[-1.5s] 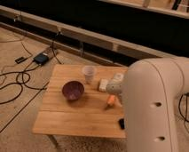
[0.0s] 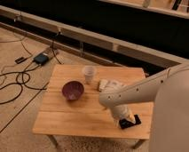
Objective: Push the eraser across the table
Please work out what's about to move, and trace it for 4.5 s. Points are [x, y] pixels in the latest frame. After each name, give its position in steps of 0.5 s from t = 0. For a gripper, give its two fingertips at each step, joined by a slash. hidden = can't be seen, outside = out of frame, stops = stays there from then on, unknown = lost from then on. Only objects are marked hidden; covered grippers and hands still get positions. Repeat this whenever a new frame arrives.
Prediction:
robot's right gripper: [117, 125]/[135, 122] [116, 131]/[134, 127] [117, 131]/[134, 127] [119, 127]/[136, 123] [124, 123]/[140, 119] [130, 121]/[146, 118] [136, 121]/[152, 118] [142, 120]/[158, 117] [148, 121]/[165, 119] [157, 123]/[175, 122]

